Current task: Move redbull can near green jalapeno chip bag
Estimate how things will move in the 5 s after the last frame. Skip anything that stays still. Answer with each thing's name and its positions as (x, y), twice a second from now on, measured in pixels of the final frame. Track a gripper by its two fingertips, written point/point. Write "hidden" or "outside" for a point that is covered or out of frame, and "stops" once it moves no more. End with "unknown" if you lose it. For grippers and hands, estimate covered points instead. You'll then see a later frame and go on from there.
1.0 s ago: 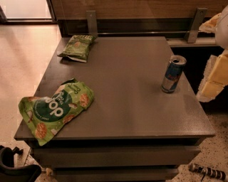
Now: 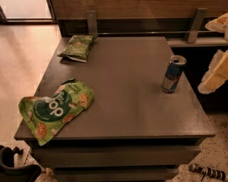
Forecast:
blue and silver Red Bull can: (173, 74) (173, 74) (173, 74) (173, 74) (173, 74) (173, 74) (173, 74) (173, 74) (172, 75) (171, 74) (169, 72)
robot gripper with yellow fingers: (202, 90)/(207, 26) (204, 84)/(216, 29) (207, 78)/(224, 31) (195, 85)/(214, 41) (186, 88)/(204, 48) (178, 89)/(194, 53) (170, 91)/(184, 57) (168, 84)/(179, 62) (165, 76)/(175, 67) (164, 75)/(173, 66) (161, 73)/(171, 64)

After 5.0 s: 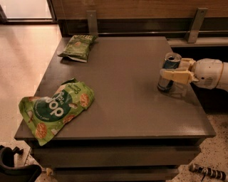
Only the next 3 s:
blue and silver Red Bull can: (169, 72) (155, 50) (139, 39) (121, 34) (112, 36) (108, 40) (103, 43)
robot gripper with yellow fingers: (161, 73)/(171, 64) (147, 49)/(155, 41) (131, 38)/(139, 31) (115, 33)/(121, 26) (105, 36)/(111, 28) (101, 40)/(107, 32) (96, 43)/(102, 36)

